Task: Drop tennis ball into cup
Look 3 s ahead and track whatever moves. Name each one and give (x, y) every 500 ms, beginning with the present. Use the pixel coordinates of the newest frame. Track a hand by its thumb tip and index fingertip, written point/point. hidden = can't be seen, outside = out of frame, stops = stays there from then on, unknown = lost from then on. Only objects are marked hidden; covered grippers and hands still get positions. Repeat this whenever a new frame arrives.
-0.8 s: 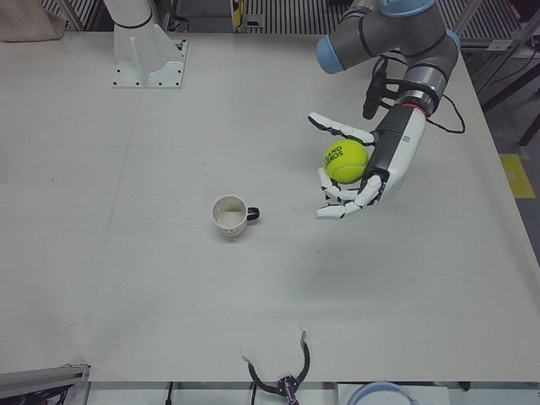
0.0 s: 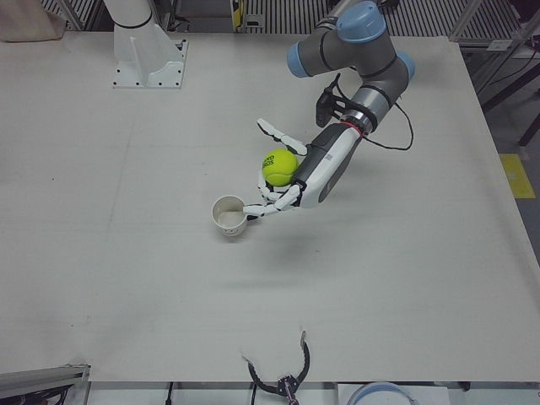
yellow tennis ball: (280, 167) (243, 169) (226, 180) (228, 199) (230, 214) (231, 216) (232, 219)
five-fingered robot hand: (258, 121)/(244, 209) (227, 125)/(207, 205) (210, 131)/(189, 209) (205, 139)/(188, 221) (216, 141)/(208, 233) (275, 123)/(289, 246) (333, 105)/(370, 258)

